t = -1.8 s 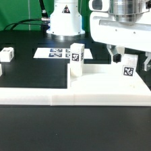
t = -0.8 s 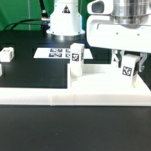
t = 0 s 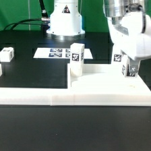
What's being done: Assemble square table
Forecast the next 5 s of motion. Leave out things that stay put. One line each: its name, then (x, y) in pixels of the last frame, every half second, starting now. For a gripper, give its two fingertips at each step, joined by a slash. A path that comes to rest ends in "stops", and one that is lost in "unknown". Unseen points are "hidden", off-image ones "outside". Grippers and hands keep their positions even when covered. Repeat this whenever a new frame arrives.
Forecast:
gripper: (129, 67)/(132, 71) (124, 66)/(138, 73) (119, 67)/(145, 71) (116, 68)/(146, 68) (123, 68)/(136, 69) (125, 67)/(132, 70) (131, 66)/(134, 70) (118, 68)/(141, 73) (113, 69)/(142, 71) (116, 69)/(140, 69) (122, 68)/(135, 70)

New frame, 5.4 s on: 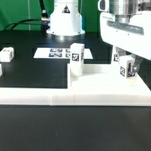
gripper: (125, 66)/(133, 70) (130, 66)/(131, 71) (126, 65)/(136, 73) (121, 65)/(143, 72) (115, 66)/(145, 69) (120, 67)/(138, 68) (123, 66)/(134, 69) (126, 66)/(131, 71) (128, 66)/(128, 71) (126, 66)/(126, 70) (126, 63)/(129, 73)

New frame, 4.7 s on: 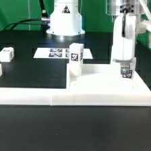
gripper: (127, 66)/(126, 71) (126, 64)/(129, 73) (126, 64)/(129, 74) (126, 64)/(129, 74) (126, 64)/(129, 74) (111, 42)/(120, 47) (85, 32)/(105, 32) (55, 38)/(80, 37) (12, 43)/(39, 43) (4, 46)/(30, 44) outside/(6, 50)

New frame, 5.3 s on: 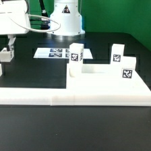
white table leg: (7, 54) (7, 54) (7, 54) (7, 54) (7, 54) (7, 54) (6, 54) (6, 54) (8, 49) (11, 28) (14, 27)
gripper: outside/(8, 50) outside/(14, 54) outside/(16, 55) outside/(8, 52) outside/(10, 52) outside/(15, 53) (0, 54)/(12, 54) (2, 54)/(10, 54) (3, 52)/(11, 51) (6, 29)/(16, 28) (11, 25)/(22, 24)

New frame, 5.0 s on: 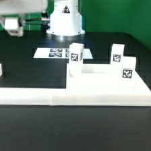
white table leg: (14, 27) (44, 27) (44, 29) (72, 28) (77, 29) (67, 34) (68, 38) (77, 48) (80, 55) (79, 60) (81, 63)
gripper: (11, 25)/(22, 24) (36, 25)/(49, 25) (32, 26)/(45, 27) (77, 24)/(91, 23) (65, 27)/(79, 27) (62, 29)/(76, 29) (65, 33)/(78, 33) (72, 43)/(86, 43) (73, 51)/(87, 51) (73, 52)/(86, 52) (75, 58)/(88, 58)

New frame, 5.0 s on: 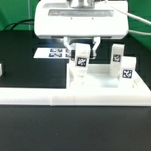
white table leg: (81, 63) (79, 68) (78, 69) (76, 70) (75, 70) (75, 70) (75, 70) (76, 70) (77, 70) (78, 70) (81, 70)
gripper: (75, 58)/(88, 58) (72, 65)/(85, 65) (72, 65)/(85, 65) (65, 65)/(92, 66) (64, 65)/(93, 66) (65, 57)/(95, 56) (61, 67)/(90, 64) (66, 68)/(86, 67) (70, 67)/(83, 68) (74, 67)/(81, 70) (84, 67)/(85, 71)

